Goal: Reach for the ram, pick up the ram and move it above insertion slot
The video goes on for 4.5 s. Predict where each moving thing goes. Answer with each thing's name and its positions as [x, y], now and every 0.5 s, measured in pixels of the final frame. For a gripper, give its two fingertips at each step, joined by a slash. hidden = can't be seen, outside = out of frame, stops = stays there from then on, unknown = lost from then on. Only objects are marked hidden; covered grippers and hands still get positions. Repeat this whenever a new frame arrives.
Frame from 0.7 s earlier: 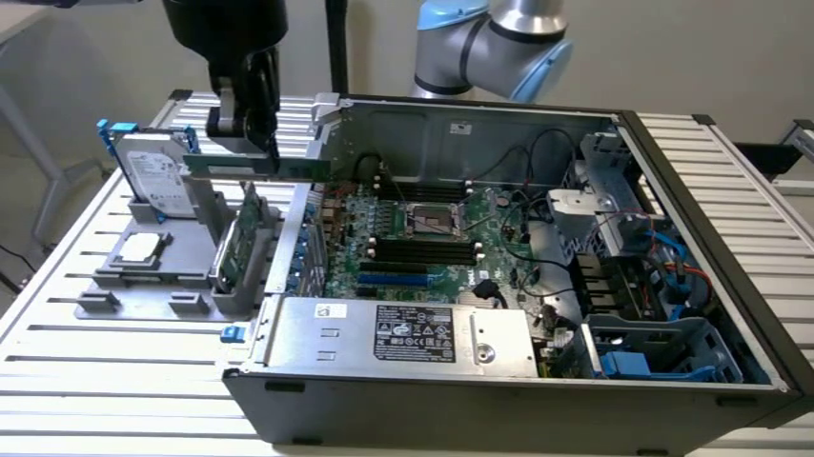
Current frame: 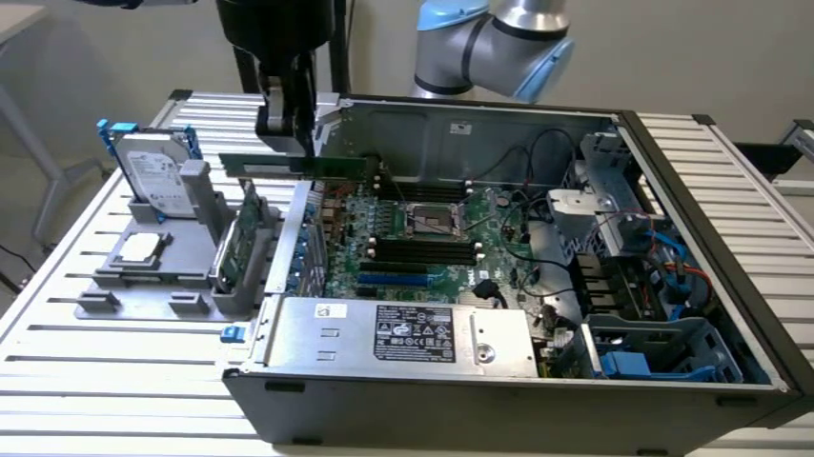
green RAM stick: [294, 166] [318, 166] [341, 163] [361, 159] [376, 152] [389, 146] [401, 140] [409, 138] [417, 135] [425, 132]
gripper: [309, 167]/[308, 170] [334, 166]/[334, 169] [358, 164]/[358, 167] [377, 160]/[377, 163] [392, 154]/[393, 157] [406, 148]/[406, 151] [416, 141]/[416, 143] [425, 134]/[425, 137] [436, 131]/[436, 133] [442, 131]/[443, 133]

